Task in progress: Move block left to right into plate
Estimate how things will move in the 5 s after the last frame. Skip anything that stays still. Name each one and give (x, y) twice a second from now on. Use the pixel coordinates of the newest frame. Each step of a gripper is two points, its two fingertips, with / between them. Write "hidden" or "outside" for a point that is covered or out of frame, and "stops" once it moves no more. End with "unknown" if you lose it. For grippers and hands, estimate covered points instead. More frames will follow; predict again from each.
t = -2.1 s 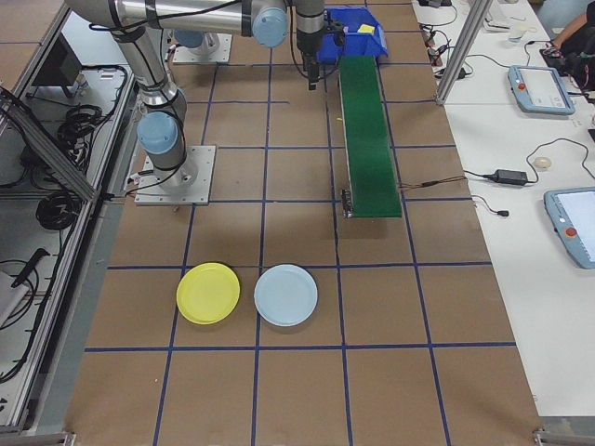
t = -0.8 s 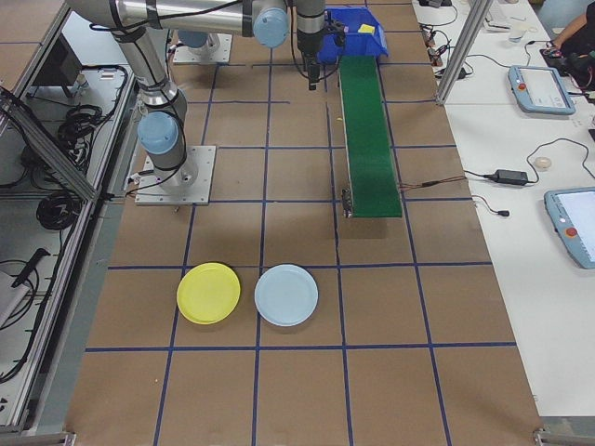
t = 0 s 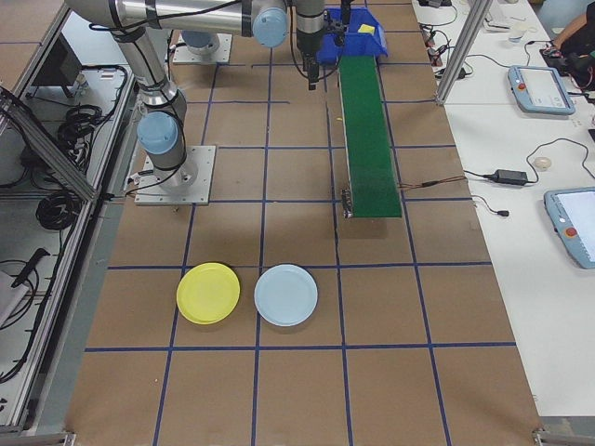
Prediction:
purple block: hidden hidden hidden hidden (359, 23) (358, 44) (357, 61) hidden hidden hidden hidden
left gripper: (312, 89)/(311, 81) (312, 89)/(311, 81) (313, 89)/(312, 81) (314, 89)/(313, 81) (315, 89)/(314, 81) (318, 90)/(316, 82) (324, 92)/(322, 83) (348, 96)/(346, 87) (371, 100)/(369, 91) (376, 104)/(376, 95) (369, 107)/(371, 99)
right gripper: (346, 25)/(345, 18) (347, 30)/(346, 22) (351, 30)/(351, 22) (358, 26)/(357, 19) (364, 25)/(363, 17) (363, 40)/(362, 32) (363, 51)/(361, 44) (363, 38)/(362, 31) (363, 25)/(363, 18) stops

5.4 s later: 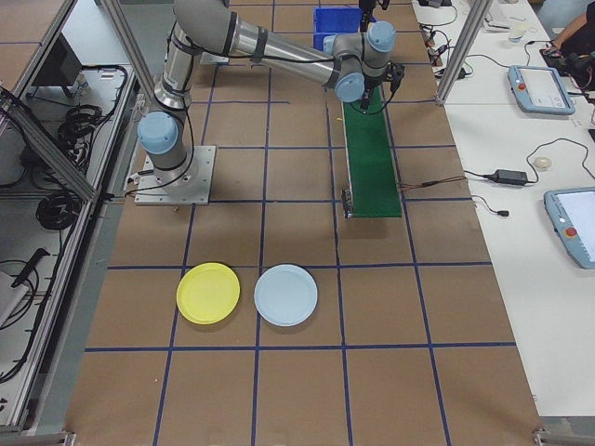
purple block: hidden hidden hidden (365, 111) (371, 122) (376, 133) (337, 191) (296, 251) (274, 285) (276, 289) (277, 292)
yellow block: hidden hidden hidden (354, 29) (358, 46) (362, 63) (362, 67) (362, 71) (363, 73) hidden hidden
left gripper: (363, 111)/(367, 102) (364, 111)/(367, 102) (364, 111)/(367, 102) (368, 115)/(369, 106) (376, 123)/(373, 115) (384, 131)/(377, 123) (345, 193)/(340, 183) (305, 256)/(302, 245) (297, 268)/(295, 256) (329, 217)/(327, 206) (355, 169)/(354, 159)
right gripper: (363, 31)/(365, 24) (359, 29)/(361, 22) (355, 27)/(356, 19) (355, 33)/(356, 25) (358, 48)/(359, 40) (362, 63)/(362, 54) outside outside outside outside outside

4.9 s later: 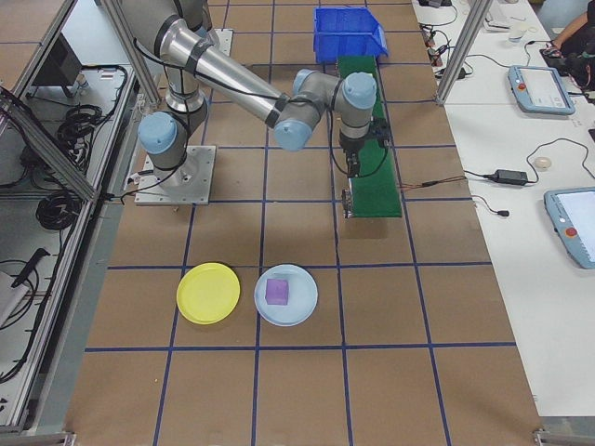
yellow block: hidden (364, 96) (365, 100) (367, 106) (368, 111) (369, 118) (371, 127) (357, 147) (308, 194) (259, 240) (221, 277)
left gripper: (353, 177)/(351, 167) (363, 141)/(363, 131) (368, 122)/(370, 113) (370, 120)/(371, 110) (369, 121)/(371, 111) (369, 125)/(370, 114) (372, 133)/(370, 123) (358, 153)/(355, 142) (306, 201)/(305, 190) (254, 250)/(256, 237) (221, 285)/(223, 271)

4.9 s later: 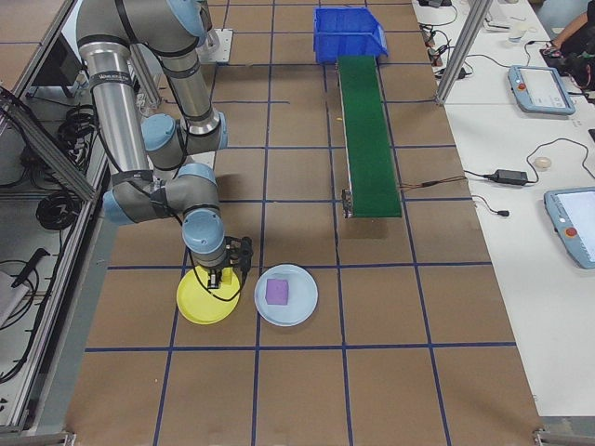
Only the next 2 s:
left gripper: (214, 288)/(217, 274) (244, 274)/(245, 260) (274, 259)/(273, 246) (301, 209)/(298, 197) (323, 122)/(321, 112)

